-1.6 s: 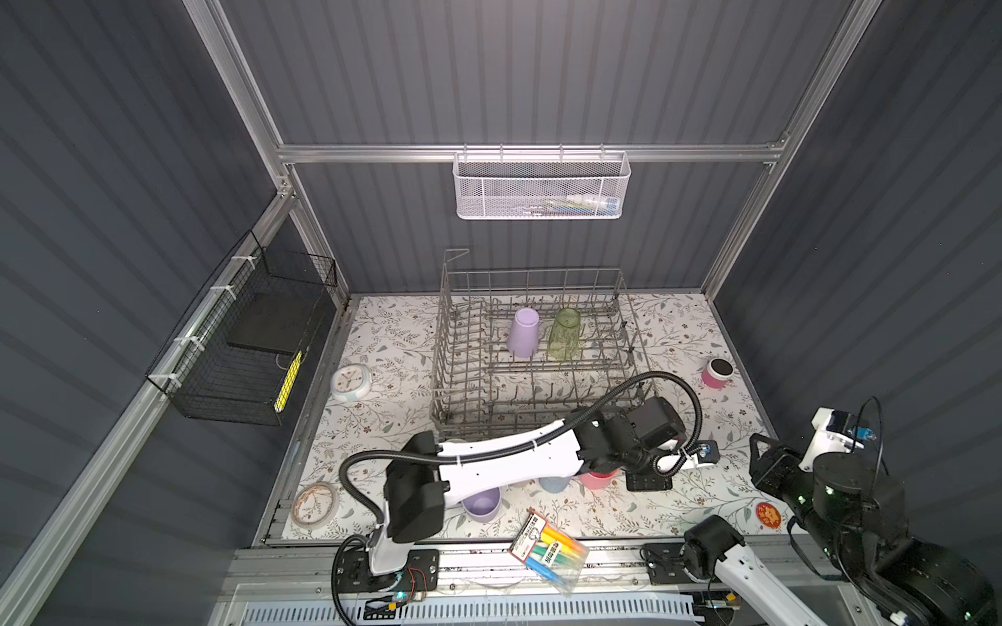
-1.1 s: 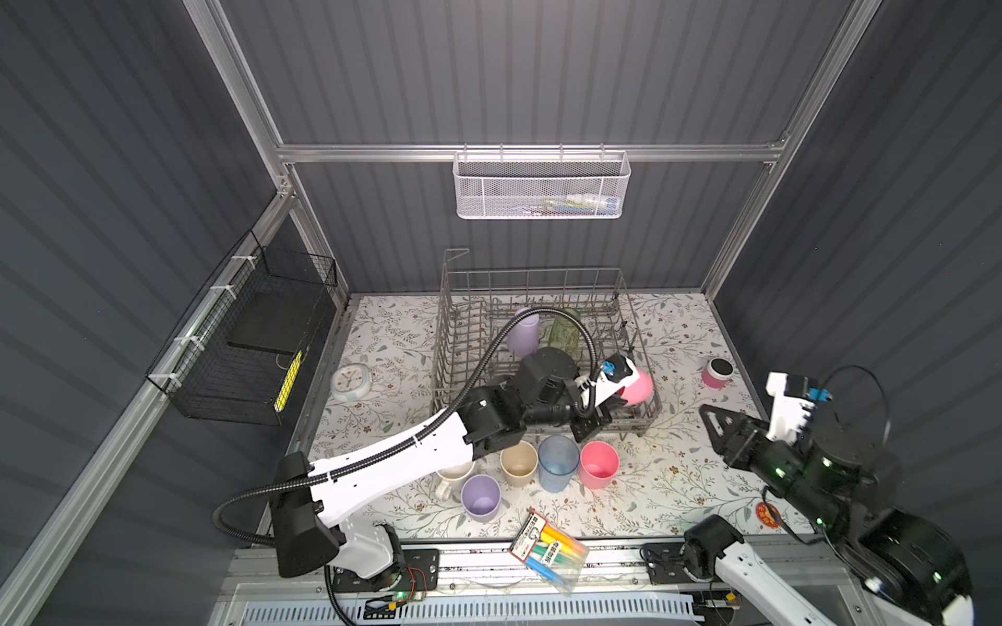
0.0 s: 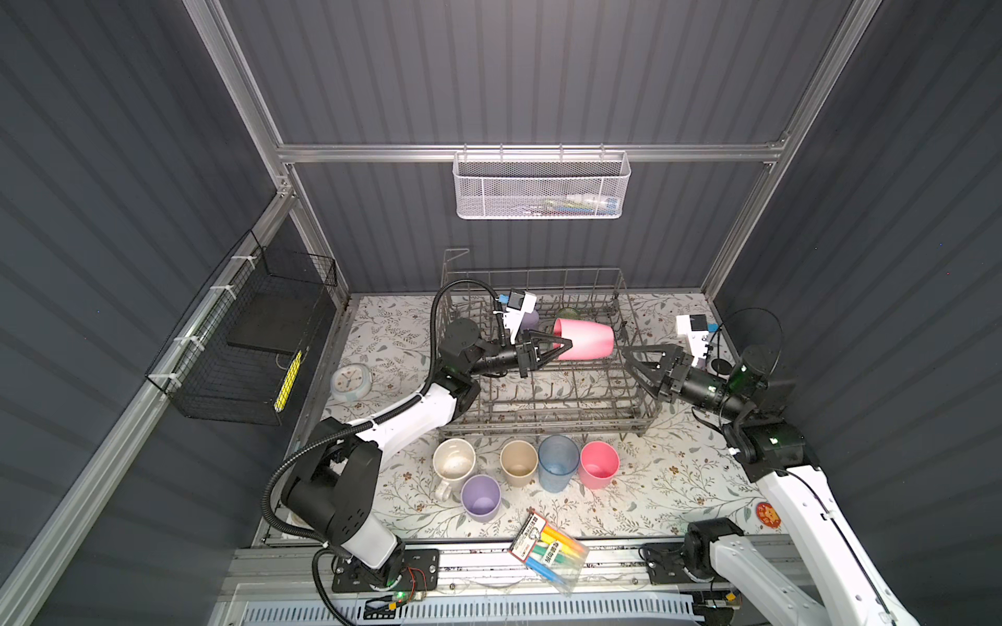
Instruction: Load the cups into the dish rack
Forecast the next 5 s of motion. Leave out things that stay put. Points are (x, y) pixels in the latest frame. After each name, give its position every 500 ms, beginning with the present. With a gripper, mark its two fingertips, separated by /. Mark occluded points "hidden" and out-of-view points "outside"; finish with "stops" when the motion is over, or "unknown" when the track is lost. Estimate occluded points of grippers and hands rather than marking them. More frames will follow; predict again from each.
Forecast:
small pink cup: (584, 340) (587, 340) (590, 341) (593, 343) (596, 346) (600, 347) (606, 346) (620, 327) (623, 307) (616, 316) (611, 323)
left gripper: (573, 344)/(570, 340) (574, 345)/(572, 340) (576, 346)/(574, 341) (578, 348)/(576, 344) (581, 352)/(580, 347) (581, 356)/(579, 348) (578, 359)/(577, 346) (561, 362)/(552, 343) (551, 374)/(539, 353) stops
right gripper: (623, 358)/(623, 346) (613, 353)/(614, 343) (602, 348)/(605, 341) (596, 343)/(600, 337) (593, 337)/(597, 332) (595, 335)/(600, 330) (602, 335)/(605, 329) (614, 314)/(620, 307) (616, 296)/(623, 288) (605, 306)/(624, 304) (599, 313)/(623, 312)

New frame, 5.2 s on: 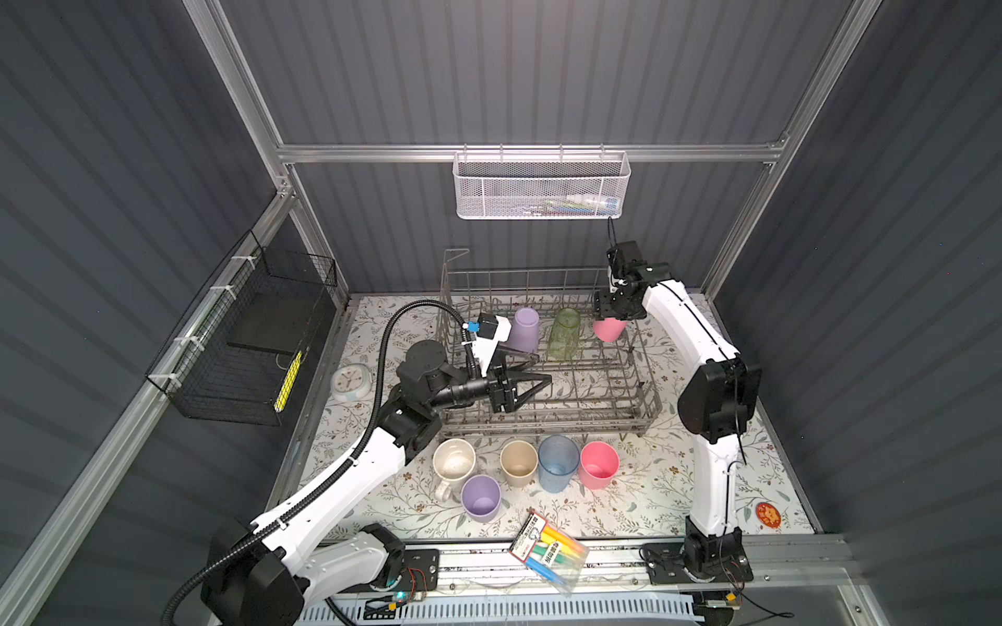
left gripper: (553, 379)/(540, 357) (553, 380)/(540, 358) (554, 380)/(541, 358) (554, 380)/(542, 358) (553, 383)/(540, 362) (546, 382)/(532, 366) (591, 431)/(577, 418) (613, 468)/(602, 457) (603, 482)/(598, 470) stops
right gripper: (596, 315)/(622, 313) (593, 318)/(618, 316) (588, 319)/(618, 318) (582, 321)/(618, 319) (604, 293)/(628, 291) (618, 318)/(631, 307) (649, 354)/(654, 338) (674, 378)/(674, 358) (684, 383)/(682, 361) stops

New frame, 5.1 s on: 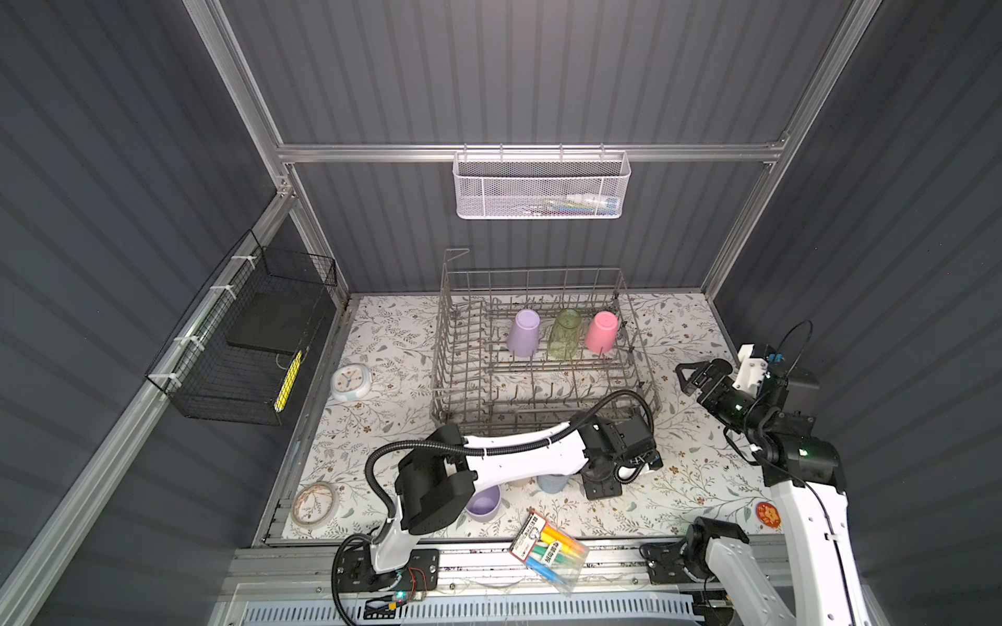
large pink cup: hidden hidden (640, 437) (606, 377) (612, 365) (614, 371) (616, 373) (616, 374) (622, 371) (632, 349) (625, 339)
left gripper: (601, 484)/(598, 477) (615, 478)/(611, 472) (639, 448)/(633, 441) (605, 387)/(600, 383) (606, 374)/(603, 369) (607, 379)/(604, 376) (607, 382)/(604, 377) (607, 383)/(604, 378) (607, 388)/(603, 376) (592, 398)/(582, 374) (576, 402)/(562, 378)
right gripper: (683, 388)/(678, 365) (684, 388)/(679, 365) (679, 381)/(673, 358) (658, 366)/(661, 357) (644, 372)/(649, 363) (633, 369)/(639, 364) (619, 368)/(626, 363) (614, 368)/(622, 363) (617, 366)/(624, 361) (628, 344)/(634, 340) (615, 330)/(624, 322)

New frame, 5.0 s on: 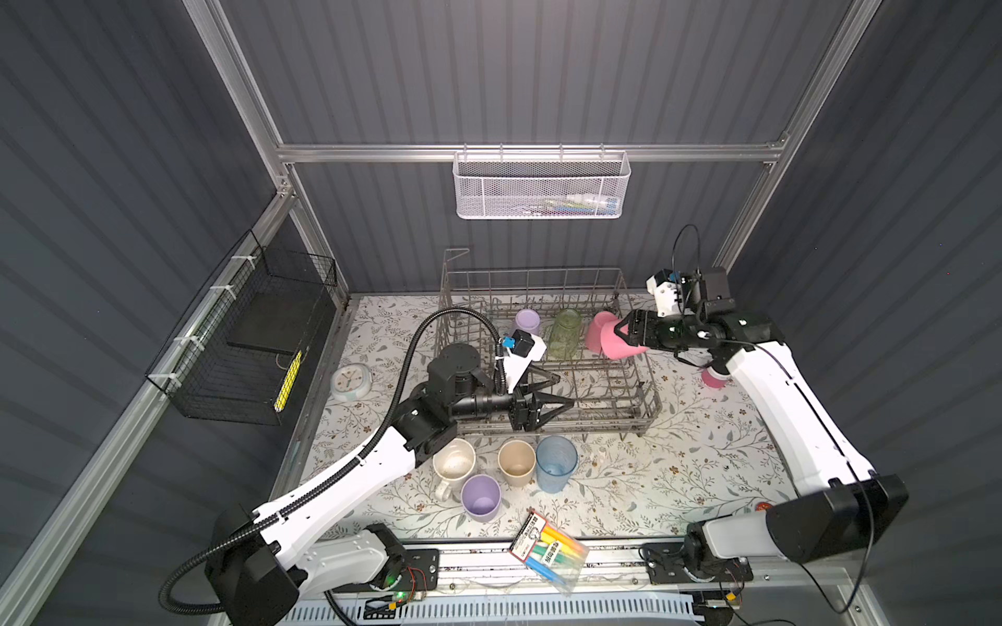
large pink cup: (625, 338) (620, 341) (618, 346) (614, 349) (610, 351) (609, 354) (607, 363) stops
left gripper: (575, 402)/(561, 379) (573, 405)/(559, 382) (573, 407)/(559, 383) (573, 407)/(559, 383) (573, 408)/(560, 386) (573, 408)/(561, 387) (573, 410)/(561, 388) (573, 410)/(561, 388) (570, 410)/(555, 389) (570, 462)/(560, 444) (569, 489)/(563, 475)
right gripper: (614, 329)/(623, 321) (607, 333)/(622, 324) (606, 338)/(625, 332) (601, 341)/(623, 336) (598, 343)/(621, 340) (595, 346)/(620, 343) (592, 352)/(622, 350) (595, 347)/(625, 346) (617, 339)/(631, 328) (624, 347)/(636, 334) (628, 352)/(639, 338)

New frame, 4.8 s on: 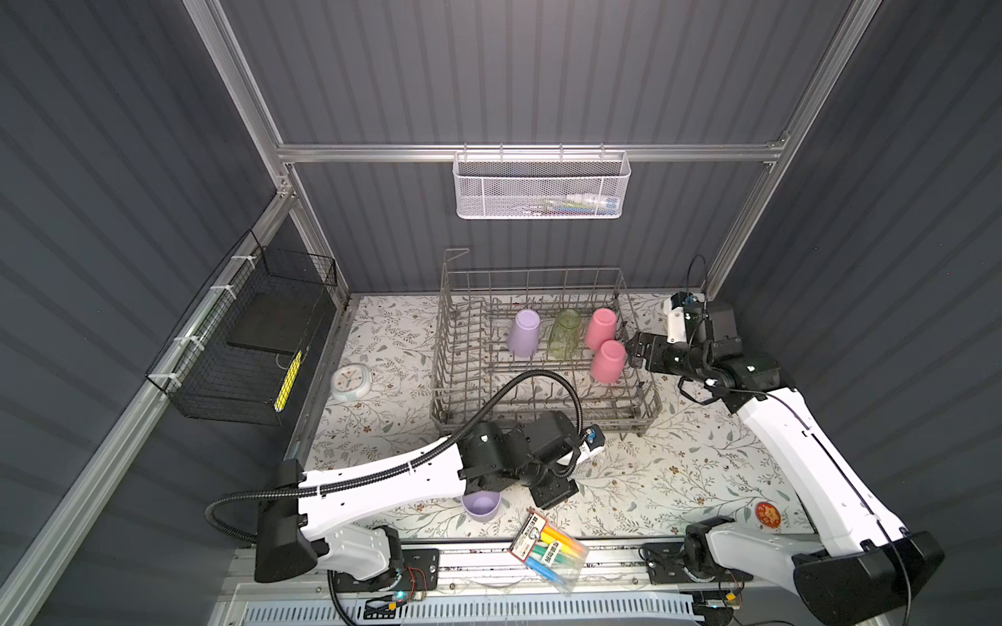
translucent blue tumbler: hidden hidden hidden hidden hidden (580, 395) (570, 367) (575, 364) stops
left gripper: (570, 490)/(564, 474) (568, 489)/(563, 476) (566, 488)/(562, 477) (564, 487)/(561, 479) (571, 452)/(568, 446) (568, 409)/(563, 404) (554, 378)/(551, 375) (558, 377)/(555, 372) stops
right gripper: (628, 352)/(639, 338) (628, 353)/(639, 339) (629, 353)/(640, 339) (629, 354)/(640, 340) (625, 345)/(636, 335) (619, 340)/(628, 334) (610, 351)/(619, 346) (606, 355)/(613, 348) (596, 356)/(602, 351) (589, 355)/(595, 350) (587, 351)/(594, 346)

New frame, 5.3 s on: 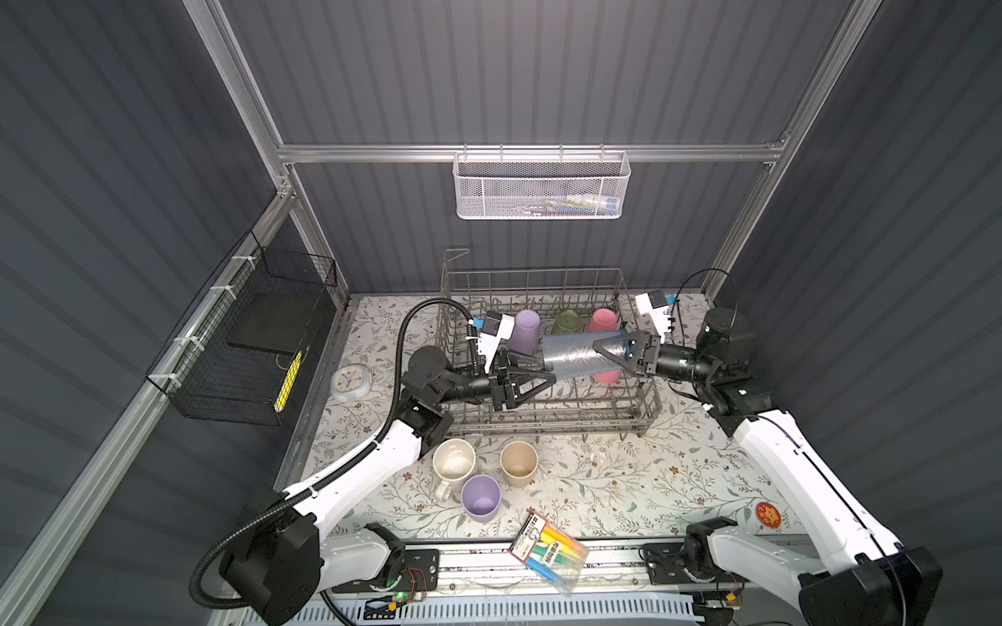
translucent blue tumbler: (586, 354) (612, 329) (596, 335) (587, 344) (583, 344) (578, 349) (575, 355) stops
left gripper: (557, 379)/(549, 362) (543, 380)/(526, 362) (540, 387)/(520, 366) stops
right gripper: (592, 344)/(598, 340) (618, 319)/(625, 315) (593, 326)/(603, 318) (579, 333)/(595, 324) (574, 333)/(592, 325) (568, 338)/(588, 331) (563, 343)/(587, 338) (562, 341)/(590, 336) (568, 331)/(593, 324) (574, 328)/(594, 320) (564, 341)/(588, 333)

